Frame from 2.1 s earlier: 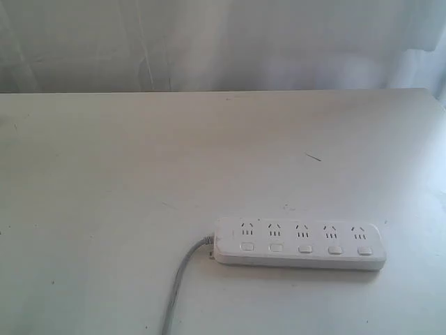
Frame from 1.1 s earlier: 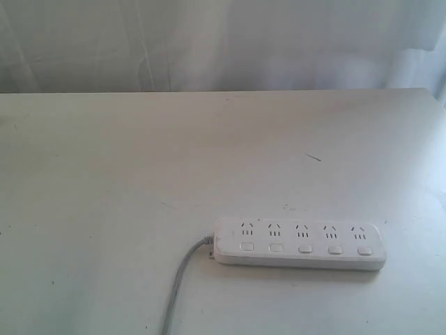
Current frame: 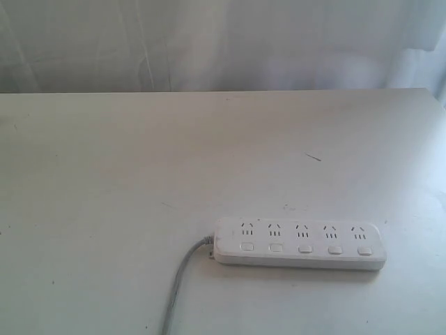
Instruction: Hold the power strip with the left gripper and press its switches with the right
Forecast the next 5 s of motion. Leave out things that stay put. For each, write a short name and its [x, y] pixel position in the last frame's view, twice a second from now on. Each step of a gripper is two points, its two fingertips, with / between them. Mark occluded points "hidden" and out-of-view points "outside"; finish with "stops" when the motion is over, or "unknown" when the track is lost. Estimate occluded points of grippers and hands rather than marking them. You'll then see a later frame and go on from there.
robot's left gripper: outside outside outside outside outside outside [166, 151]/[168, 156] [187, 195]/[187, 200] [227, 157]/[227, 160] [260, 175]/[260, 178] [272, 169]/[272, 174]

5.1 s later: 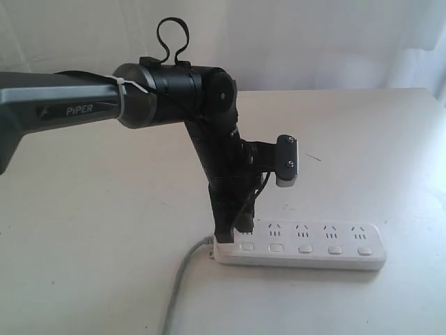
white power strip: [300, 244] [300, 244] [300, 244] [300, 244] [301, 245] [293, 246] [257, 243] [261, 239] [217, 230] [205, 239] [204, 253]
robot's left gripper: [272, 161]/[274, 179] [287, 157]/[287, 211] [284, 157]/[283, 216] [285, 153]/[285, 216] [266, 166]/[263, 226] [279, 179]/[280, 232] [220, 180]/[220, 226] [238, 155]/[243, 204] [182, 155]/[189, 208] [167, 159]/[180, 207] [170, 190]/[177, 237]

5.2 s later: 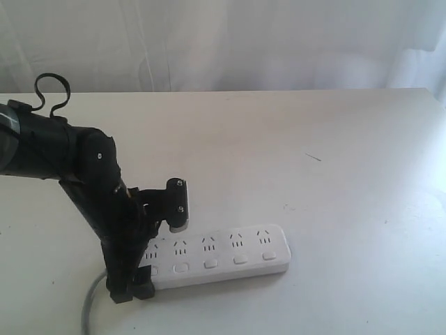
white power strip: [204, 259] [212, 262] [220, 265] [229, 268] [238, 270] [242, 271] [242, 270] [238, 270] [232, 269] [226, 267] [224, 267]
robot's left gripper: [172, 192]/[179, 240] [176, 191]/[184, 239] [185, 193]/[182, 243] [191, 191]/[189, 242] [202, 191]/[201, 243] [202, 188]/[203, 239] [202, 188]/[203, 239] [201, 190]/[202, 242] [199, 194]/[202, 245] [186, 198]/[190, 248] [185, 199]/[189, 248]
robot's right gripper: outside outside outside outside outside [332, 182]/[332, 182] [288, 220]/[288, 220] [233, 250]/[233, 250] [218, 262]/[218, 262] [217, 262]/[217, 262] [214, 265]/[214, 265]

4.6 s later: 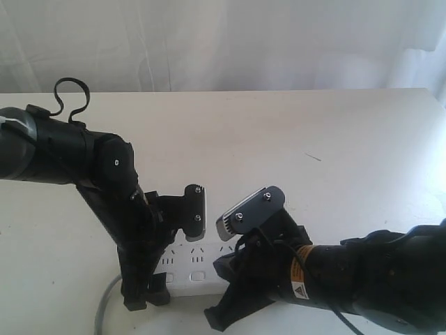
robot's right gripper: [215, 265]/[215, 265] [212, 264]/[213, 264] [215, 266]/[215, 265] [227, 267]/[227, 267] [216, 278]/[216, 278] [214, 273]/[214, 273] [223, 261]/[223, 261] [218, 264]/[218, 264] [217, 269]/[217, 269] [209, 274]/[209, 274] [209, 275]/[209, 275]

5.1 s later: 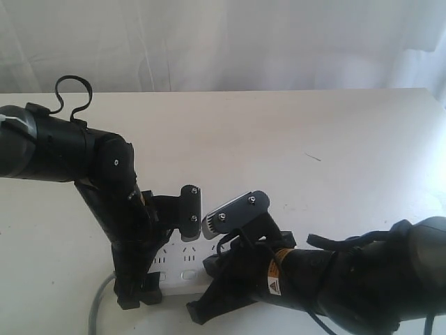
robot's right gripper: [210, 275]/[210, 275] [223, 280]/[223, 280] [220, 273]/[220, 272] [214, 260]/[214, 260] [214, 267]/[214, 267] [213, 268]/[213, 268] [219, 274]/[219, 274] [220, 275]/[220, 275] [221, 277]/[221, 277] [218, 272]/[218, 272] [223, 259]/[223, 258]

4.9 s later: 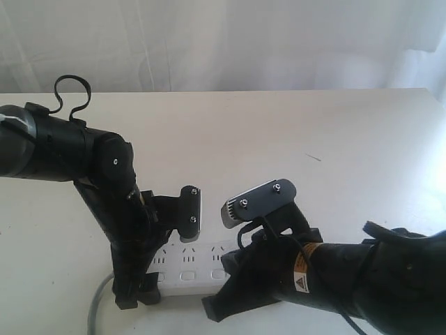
robot's right gripper: [223, 260]/[223, 260] [241, 258]/[241, 258] [243, 268]/[243, 268] [240, 265]/[240, 265] [241, 266]/[241, 266] [242, 268]/[242, 268] [244, 274]/[244, 274] [243, 270]/[243, 270] [253, 253]/[253, 253] [276, 257]/[276, 257] [281, 270]/[281, 269]

